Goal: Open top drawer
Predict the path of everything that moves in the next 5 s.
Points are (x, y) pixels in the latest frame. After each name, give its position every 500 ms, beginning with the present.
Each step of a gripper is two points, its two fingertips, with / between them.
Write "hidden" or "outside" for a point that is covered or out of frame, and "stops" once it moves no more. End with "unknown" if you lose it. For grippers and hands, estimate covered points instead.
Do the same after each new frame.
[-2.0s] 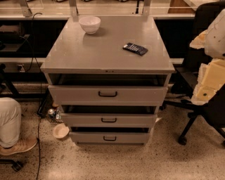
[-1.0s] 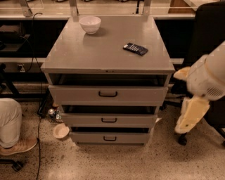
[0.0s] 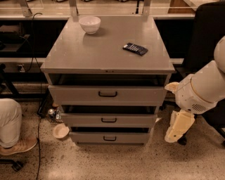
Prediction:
robot gripper with yellow fingers: (165, 88)/(168, 141) (160, 90)/(160, 137) (153, 85)/(151, 126) (154, 85)/(152, 126) (149, 84)/(149, 124) (141, 83)/(143, 121) (134, 82)/(137, 117) (131, 81)/(134, 111) (130, 84)/(130, 103) (131, 87)/(130, 100) (131, 89)/(130, 102)

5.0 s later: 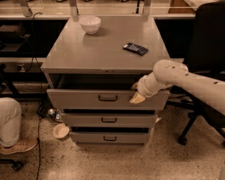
grey top drawer: (108, 92) (108, 93) (108, 94) (108, 94) (108, 95) (107, 97) stops
robot gripper with yellow fingers: (131, 89)/(130, 102) (131, 90)/(130, 103) (131, 92)/(130, 105) (132, 93)/(131, 105) (132, 95)/(131, 108) (132, 99)/(131, 111) (131, 101)/(131, 113) (131, 100)/(131, 112) (135, 95)/(134, 116) (139, 89)/(139, 122) (142, 90)/(141, 122)

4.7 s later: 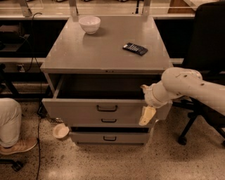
grey top drawer: (107, 97) (107, 98) (107, 98) (107, 99) (107, 101) (107, 102) (107, 104) (106, 106) stops
robot gripper with yellow fingers: (141, 87)/(141, 124) (142, 92)/(141, 120) (143, 97)/(142, 116) (143, 102)/(142, 114) (144, 105)/(143, 117) (144, 109)/(143, 121) (144, 112)/(143, 124) (145, 116)/(144, 128) (147, 118)/(145, 130) stops

